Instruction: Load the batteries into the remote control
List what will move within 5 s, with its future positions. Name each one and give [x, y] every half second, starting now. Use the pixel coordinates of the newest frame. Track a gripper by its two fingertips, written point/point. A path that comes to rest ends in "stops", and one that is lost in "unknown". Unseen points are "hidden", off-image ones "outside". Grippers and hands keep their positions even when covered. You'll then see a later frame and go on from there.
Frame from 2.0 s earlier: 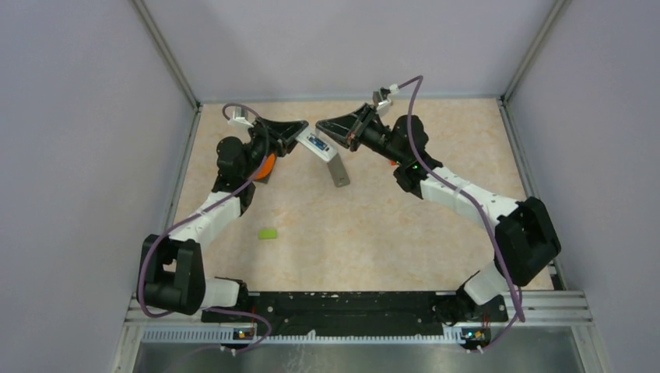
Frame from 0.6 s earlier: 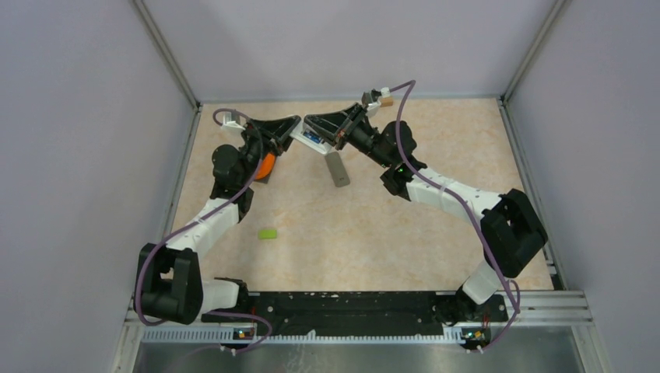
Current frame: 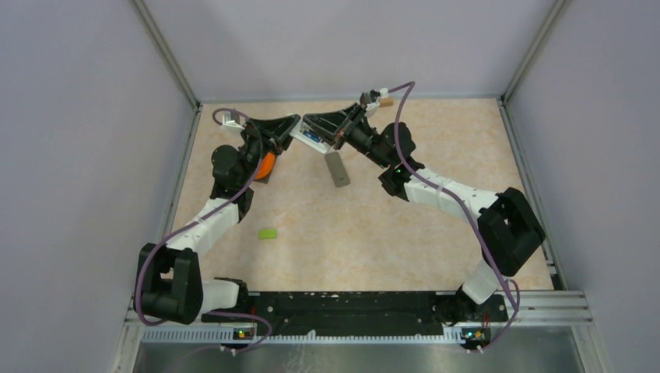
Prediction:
robot's right gripper: [304, 117]/[304, 117] [304, 118]/[304, 118] [305, 117]/[305, 117] [305, 120]/[305, 120] [306, 118]/[306, 118] [305, 118]/[305, 118] [305, 119]/[305, 119] [304, 120]/[304, 120] [305, 122]/[305, 122] [311, 129]/[311, 129] [322, 138]/[322, 138]

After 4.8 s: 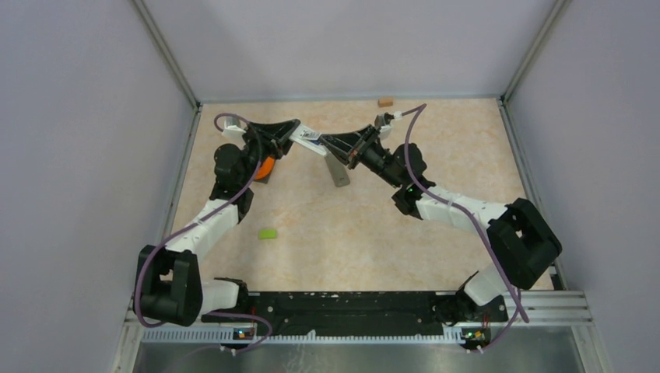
white remote control: [309, 139] [309, 139] [309, 139] [309, 140] [314, 153] [318, 163] [318, 165] stops
robot's left gripper: [299, 124]/[298, 120] [298, 123]/[297, 118] [296, 123]/[295, 118] [297, 126]/[296, 122] [307, 136]/[306, 132] [313, 145]/[312, 141] [314, 149]/[313, 144] [314, 151]/[313, 146] stops
robot's right gripper: [321, 136]/[321, 137] [322, 139]/[322, 139] [323, 141]/[323, 141] [330, 140]/[331, 145] [328, 135]/[349, 128] [323, 182]/[343, 167] [325, 178]/[344, 165] [325, 176]/[338, 167] [322, 179]/[334, 169] stops

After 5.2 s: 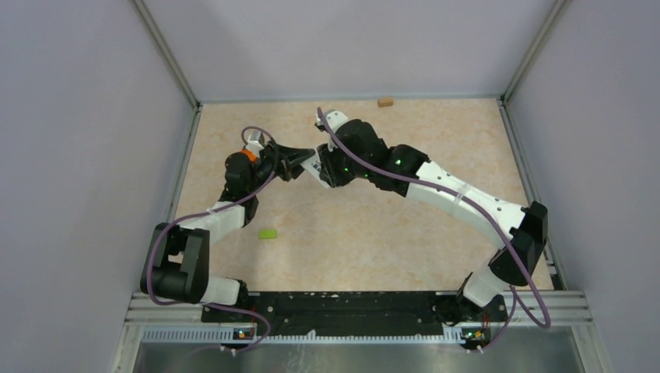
white remote control: [320, 170] [320, 170] [320, 171] [321, 172] [321, 172] [322, 173] [321, 169] [320, 171] [320, 173] [318, 176] [331, 177]
robot's right gripper: [322, 175]/[327, 172] [320, 171]/[325, 168] [319, 169]/[325, 166] [314, 169]/[326, 164] [329, 157]/[355, 158] [324, 170]/[343, 175] [321, 170]/[329, 172] [316, 165]/[320, 167] [321, 157]/[334, 158] [315, 172]/[320, 168] [313, 171]/[315, 171]

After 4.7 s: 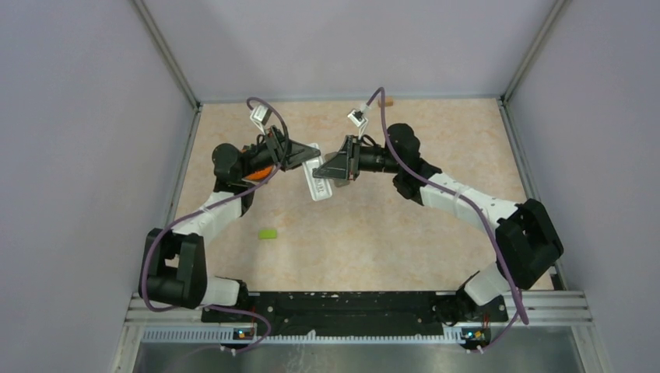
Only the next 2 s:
white remote control: [317, 177] [344, 176] [389, 186] [411, 195] [410, 197]
robot's left gripper: [321, 152]/[320, 150] [311, 160]/[318, 151] [280, 168]/[298, 156] [273, 174]/[294, 162] [270, 167]/[291, 154]
robot's right gripper: [314, 173]/[315, 173] [323, 175]/[325, 174] [398, 190]/[403, 190] [417, 196]/[423, 194] [397, 182]/[419, 180]

